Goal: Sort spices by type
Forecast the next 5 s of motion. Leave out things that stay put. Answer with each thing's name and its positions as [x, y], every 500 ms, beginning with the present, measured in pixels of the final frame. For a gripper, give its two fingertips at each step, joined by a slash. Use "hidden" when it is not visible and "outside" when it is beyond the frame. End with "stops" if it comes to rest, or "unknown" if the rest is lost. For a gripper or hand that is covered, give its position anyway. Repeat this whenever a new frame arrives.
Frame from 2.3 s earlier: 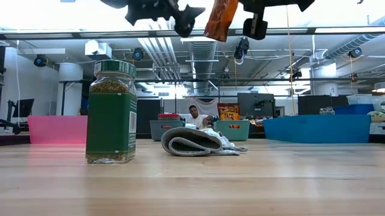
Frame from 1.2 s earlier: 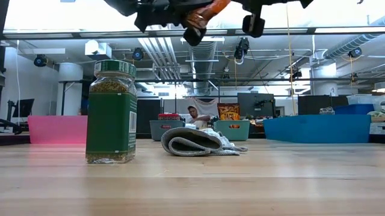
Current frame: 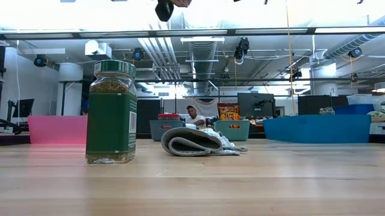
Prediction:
orange taco seasoning packet: [183, 1] [181, 1] hidden [224, 35] [229, 77] [230, 100] [230, 108] [231, 113] [231, 117] [231, 120] [232, 122]
robot's right gripper: outside outside outside [227, 16]/[227, 16] [232, 76]/[232, 76] [234, 94]/[234, 94] [232, 100]/[232, 100] [233, 107]/[233, 107] [234, 111]/[234, 111] [234, 112]/[234, 112] [233, 102]/[232, 104]

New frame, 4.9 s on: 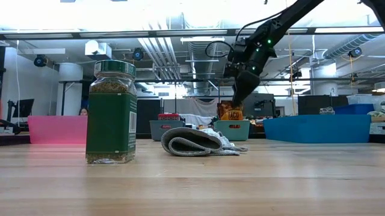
green-labelled herb jar: [111, 112] [111, 112] [111, 112] [111, 112] [111, 112] [111, 112] [110, 112] [98, 112] [83, 101] [81, 76] [139, 33]
robot's left gripper: outside outside outside outside outside [117, 32]/[143, 11] [110, 70]/[146, 51] [99, 89]/[136, 74] [75, 97]/[110, 83] [80, 67]/[104, 54] [134, 31]/[146, 25]
robot's right gripper: [233, 106]/[232, 108] [235, 75]/[235, 77] [235, 23]/[238, 30] [252, 32]/[257, 37] [266, 32]/[269, 38] [264, 31]/[267, 41] [257, 29]/[261, 41] [254, 38]/[258, 49] [252, 47]/[256, 56] [252, 47]/[255, 56] [248, 49]/[252, 58]

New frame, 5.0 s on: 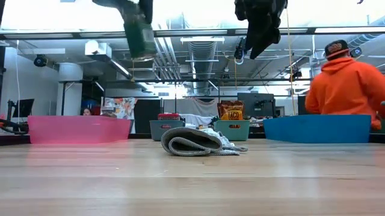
green-labelled herb jar: [139, 33] [96, 67] [90, 97] [84, 119] [88, 121] stops
robot's left gripper: [134, 31]/[146, 25] [94, 62]/[105, 62] [85, 100]/[96, 100] [82, 115]/[96, 115] [84, 114]/[100, 114] [75, 89]/[88, 91] [75, 106]/[76, 106] [79, 110]/[79, 110] [88, 87]/[88, 87] [88, 93]/[98, 93] [83, 108]/[99, 109]
robot's right gripper: [248, 49]/[252, 58] [243, 55]/[249, 62] [237, 62]/[245, 68] [238, 65]/[245, 71] [238, 65]/[246, 72] [238, 66]/[247, 73] [238, 66]/[246, 73] stops

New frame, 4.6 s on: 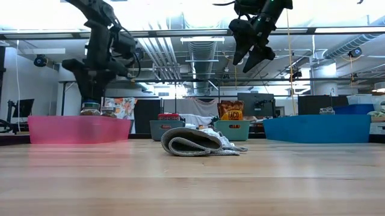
robot's left gripper: [84, 96]/[97, 97] [83, 108]/[99, 110] [84, 108]/[96, 109] [82, 108]/[99, 109] [80, 89]/[92, 90] [69, 106]/[70, 106] [82, 113]/[82, 113] [95, 89]/[95, 89] [103, 91]/[107, 91] [101, 98]/[105, 97] [94, 105]/[98, 104]

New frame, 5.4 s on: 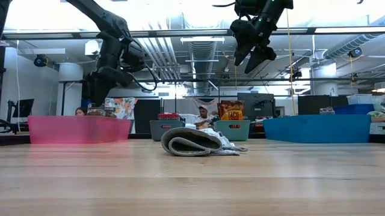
robot's left gripper: [94, 106]/[98, 106] [89, 106]/[96, 106] [93, 104]/[105, 106] [93, 103]/[106, 104] [89, 101]/[105, 103] [92, 91]/[96, 92] [91, 105]/[91, 105] [93, 107]/[93, 107] [87, 96]/[87, 96] [105, 95]/[105, 95] [95, 103]/[95, 103]

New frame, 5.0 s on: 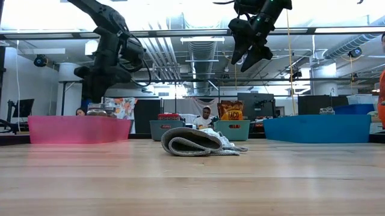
robot's left gripper: [95, 103]/[95, 103] [95, 104]/[95, 104] [95, 103]/[95, 103] [94, 99]/[94, 99] [104, 100]/[104, 100] [103, 102]/[103, 102] [99, 105]/[99, 105] [85, 97]/[85, 97] [79, 111]/[79, 111] [80, 99]/[80, 99] [82, 99]/[82, 99]

